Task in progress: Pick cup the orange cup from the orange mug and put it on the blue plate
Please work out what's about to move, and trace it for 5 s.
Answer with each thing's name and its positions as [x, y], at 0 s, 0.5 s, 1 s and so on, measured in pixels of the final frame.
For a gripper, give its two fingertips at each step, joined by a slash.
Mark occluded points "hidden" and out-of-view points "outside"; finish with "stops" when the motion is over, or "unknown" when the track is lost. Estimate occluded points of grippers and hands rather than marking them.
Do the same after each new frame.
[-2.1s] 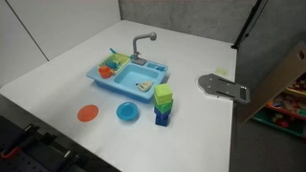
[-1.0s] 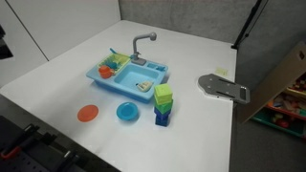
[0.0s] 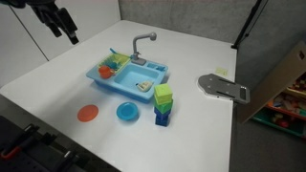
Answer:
gripper: [76, 44]/[61, 38] [93, 49]/[79, 44] [103, 61]/[91, 56] [106, 65]/[94, 61] [106, 66]/[94, 61] [107, 68]/[96, 63] [109, 68]/[99, 63] [108, 67]/[101, 64] [109, 68]/[102, 64] [110, 71]/[102, 67] [108, 71]/[103, 69]

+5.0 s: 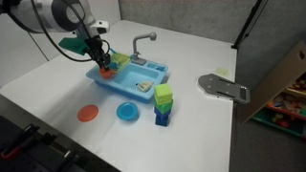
small orange cup: [106, 72] [106, 65] [107, 55] [119, 61] [124, 75] [127, 92] [129, 108] [126, 108] stops
gripper: [108, 71]/[103, 69] [107, 62]/[102, 60] [108, 52]/[103, 50] [122, 57]/[117, 55] [126, 77]/[121, 74] [129, 97]/[124, 94] [131, 107]/[126, 103] [127, 107]/[122, 103] [130, 101]/[118, 94] [120, 83]/[107, 77] [101, 64]/[88, 57]

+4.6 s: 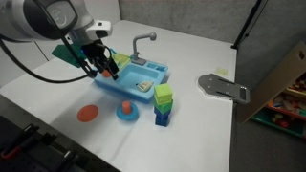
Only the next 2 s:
gripper: [116, 80]/[103, 73] [98, 59]/[84, 52] [82, 33]/[66, 26] [70, 6]/[53, 0] [70, 1]/outside

